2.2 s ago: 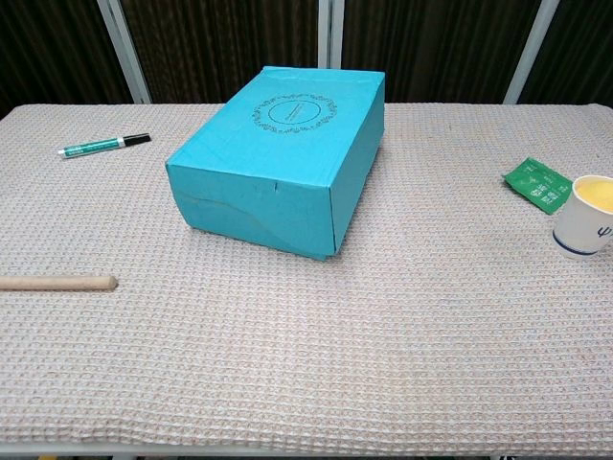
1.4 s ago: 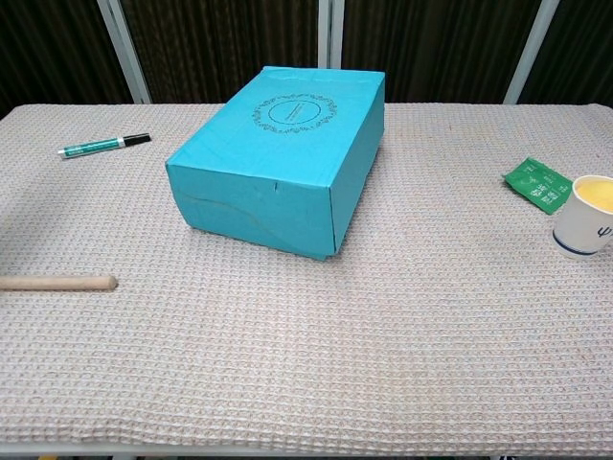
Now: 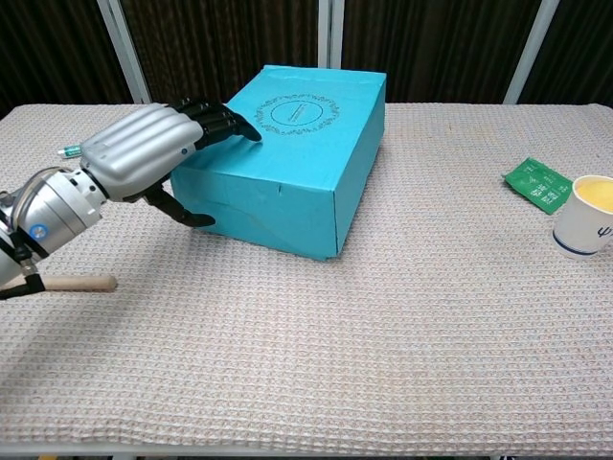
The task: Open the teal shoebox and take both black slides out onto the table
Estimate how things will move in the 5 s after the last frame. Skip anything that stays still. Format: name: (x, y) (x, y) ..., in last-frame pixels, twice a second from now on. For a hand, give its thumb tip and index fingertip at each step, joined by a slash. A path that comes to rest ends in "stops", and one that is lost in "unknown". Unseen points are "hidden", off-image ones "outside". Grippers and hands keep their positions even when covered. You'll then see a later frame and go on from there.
teal shoebox: (285, 161) (290, 160) (290, 157) (285, 150) (276, 138) (259, 126) (241, 114) (214, 128) (208, 134) stops
black slide sandal: hidden hidden hidden hidden hidden hidden (289, 121) (266, 139) (252, 139) (230, 134) (230, 134)
black slide sandal: hidden hidden hidden hidden hidden hidden (249, 115) (224, 131) (215, 131) (207, 128) (207, 128)
five-fingered robot hand: (213, 221)/(260, 139) (227, 215)/(266, 128) (230, 197)/(260, 131) (226, 180)/(244, 125) (212, 155)/(220, 106) (159, 92)/(180, 87) (93, 18)/(135, 70) (98, 37)/(107, 83) (104, 82)/(98, 120) (90, 89)/(89, 96) (132, 102)/(131, 51)

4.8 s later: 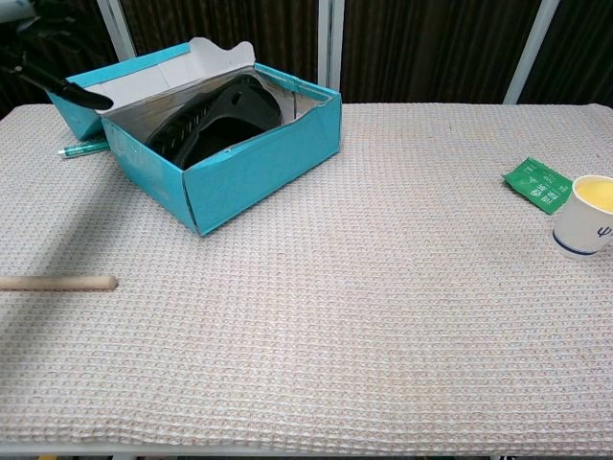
black slide sandal: (230, 134) (230, 134) (230, 134) (230, 134) (230, 134) (230, 134) (225, 123) (204, 82) (226, 86) (281, 174) (288, 247)
five-fingered robot hand: (110, 103)/(103, 50) (175, 100)/(186, 54) (207, 104)/(232, 46) (216, 117)/(259, 66) (219, 125)/(265, 81) (222, 125)/(255, 97) (216, 109)/(240, 89) (192, 60)/(223, 38) (222, 57)/(257, 29) (289, 140)/(330, 111) (342, 145)/(353, 96)

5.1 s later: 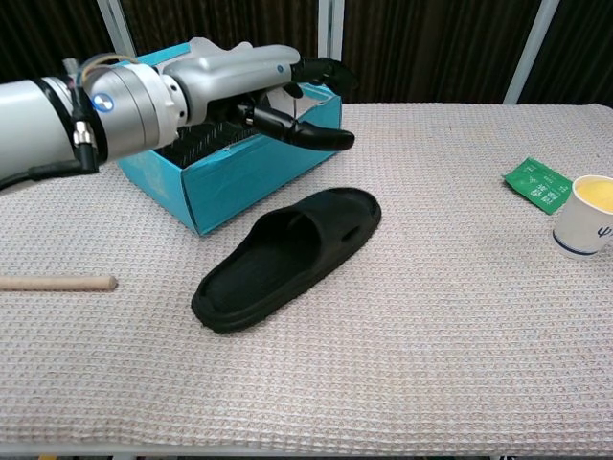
black slide sandal: (209, 127) (209, 127) (209, 127) (210, 128) (223, 135) (226, 138) (220, 135) (215, 135) (211, 140) (211, 139) (203, 133)
five-fingered robot hand: (351, 140)/(355, 86) (240, 85)/(239, 40) (222, 98)/(211, 64) (229, 116)/(216, 81) (239, 126)/(253, 80) (242, 130)/(260, 78) (222, 129)/(252, 73) (216, 138)/(240, 80) (218, 151)/(227, 100) (221, 144)/(233, 98) (230, 110)/(235, 88)

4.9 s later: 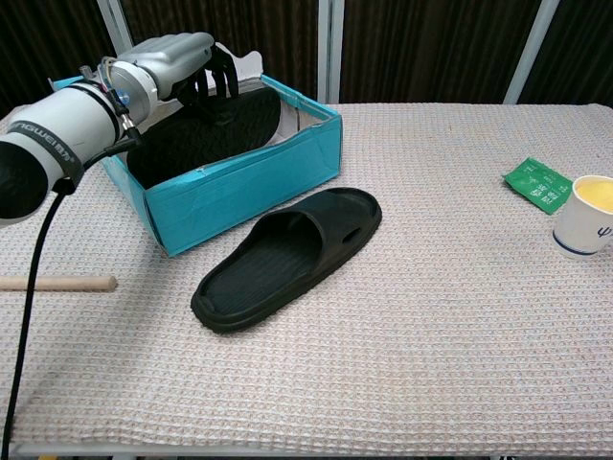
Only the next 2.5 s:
black slide sandal: (203, 140) (205, 106) (243, 46) (324, 139) (351, 153) (352, 153)
five-fingered robot hand: (230, 118)/(235, 96) (231, 77)/(236, 55) (261, 4)/(270, 0) (362, 103)/(365, 80) (367, 63)/(349, 10) (44, 54)/(21, 4)

